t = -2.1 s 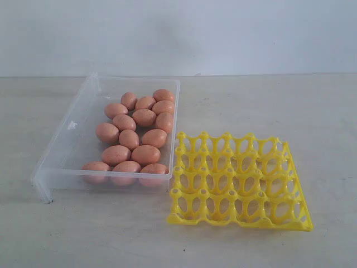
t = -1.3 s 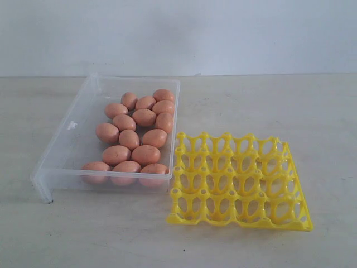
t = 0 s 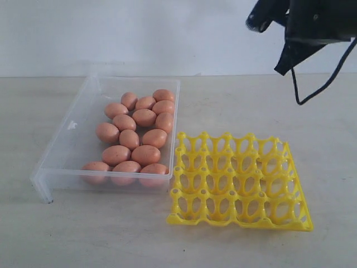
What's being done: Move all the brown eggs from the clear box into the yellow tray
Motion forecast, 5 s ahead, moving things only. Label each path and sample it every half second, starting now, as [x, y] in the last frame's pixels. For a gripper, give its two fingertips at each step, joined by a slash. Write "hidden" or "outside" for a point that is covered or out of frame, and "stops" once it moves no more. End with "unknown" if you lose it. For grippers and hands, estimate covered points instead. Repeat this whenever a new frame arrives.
brown egg: [146, 155] [146, 155] [146, 155] [146, 155] [147, 154] [127, 109] [173, 60] [276, 26] [251, 64] [175, 106] [183, 126]
brown egg: [155, 138] [155, 138] [155, 138] [155, 138] hidden [162, 131] stops
brown egg: [144, 117] [144, 117] [144, 117] hidden hidden [137, 112] stops
robot's right gripper: [312, 30]/[312, 30] [188, 53]/[188, 53] [152, 134]/[151, 117] [134, 157]/[137, 134] [142, 166]/[145, 147] [130, 130]/[138, 112] [132, 102]/[152, 86] [258, 19]/[290, 21] [233, 59]/[245, 61] [160, 107]/[172, 101] [172, 129]/[185, 121]

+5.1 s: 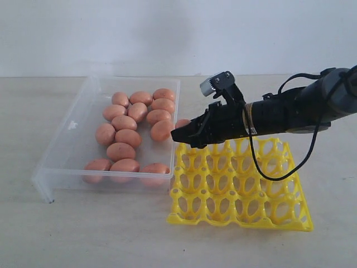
brown egg: [184, 131] [185, 131] [187, 134] [189, 138] [191, 141] stops
robot's right gripper: [173, 134]/[185, 126] [174, 136]/[186, 126] [173, 137]/[188, 125] [172, 124]/[187, 113] [164, 85]/[164, 85] [199, 55]/[199, 55] [142, 127]/[142, 127] [106, 141]/[113, 121] [116, 159]/[125, 135] [121, 167]/[129, 143] [118, 162]/[126, 143]

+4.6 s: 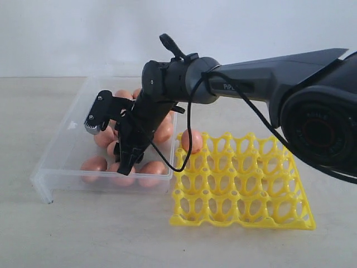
brown egg: [120, 150] [119, 149] [146, 94] [215, 57] [238, 78] [225, 120] [212, 134] [210, 137] [213, 141] stops
robot's right gripper: [120, 164]/[127, 143] [118, 162]/[127, 143] [99, 109]/[118, 94] [219, 72]/[245, 71] [227, 87]/[237, 80] [214, 135]/[223, 131] [200, 145]/[212, 134] [201, 140]/[214, 128] [200, 140]/[215, 127] [205, 79]/[207, 77] [200, 43]/[200, 43]

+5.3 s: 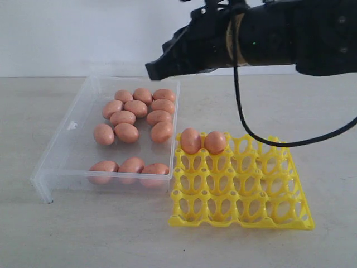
brown egg: [127, 132] [127, 132] [127, 132] [127, 132] [127, 132] [127, 132] hidden hidden hidden [283, 39] [272, 19]
brown egg: [122, 119] [122, 119] [122, 119] [122, 119] [122, 119] [121, 118] [127, 120] [134, 123] [138, 125] [138, 126] [141, 126]
brown egg: [104, 135] [104, 135] [104, 135] [104, 135] [104, 135] [104, 135] [110, 137] [116, 140] [127, 141] [137, 146] [150, 148]
robot's right gripper: [163, 47]/[164, 47] [193, 71]/[193, 71] [140, 107]/[140, 107] [113, 126]/[130, 108] [115, 130]/[130, 111] [120, 143]/[133, 124] [117, 136]/[133, 122] [79, 88]/[108, 74] outside [251, 71]/[278, 64] outside/[316, 1]

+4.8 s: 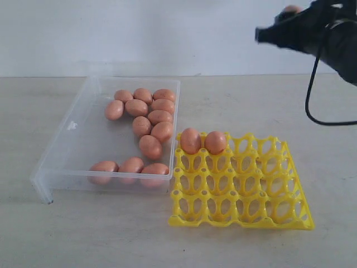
brown egg: [215, 142] [215, 142] [215, 142] [215, 142] [210, 142] [207, 142] stops
brown egg: [292, 20] [241, 18] [249, 93] [241, 128] [231, 133] [226, 137] [229, 140] stops
brown egg: [162, 132] [162, 132] [162, 132] [162, 132] [159, 132] [156, 132] stops
clear plastic box: [113, 136] [113, 136] [113, 136] [113, 136] [111, 136] [108, 135] stops
robot's right gripper: [276, 21]/[305, 17] [232, 1]/[247, 7] [240, 86]/[250, 84] [232, 126]/[242, 125] [229, 132]/[241, 128] [216, 141]/[228, 135] [218, 135]/[233, 127] [215, 95]/[230, 90] [152, 96]/[152, 96] [151, 93]/[151, 93] [110, 110]/[110, 110]

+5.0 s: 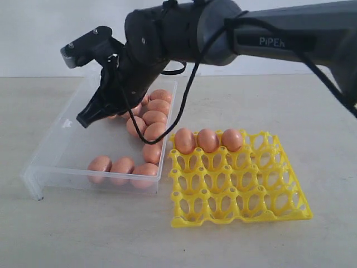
brown egg: [136, 127] [136, 127] [131, 130] [131, 128] hidden hidden [215, 74] [263, 106] [259, 126] [258, 126] [256, 126]
robot's right gripper: [110, 110]/[110, 110] [105, 122]/[127, 110] [118, 130]/[139, 119] [120, 136]/[139, 126] [116, 123]/[136, 113] [84, 106]/[109, 92] [259, 67]/[287, 62] [251, 122]/[261, 121] [248, 127]/[259, 123] [246, 134]/[260, 128] [248, 130]/[263, 125]

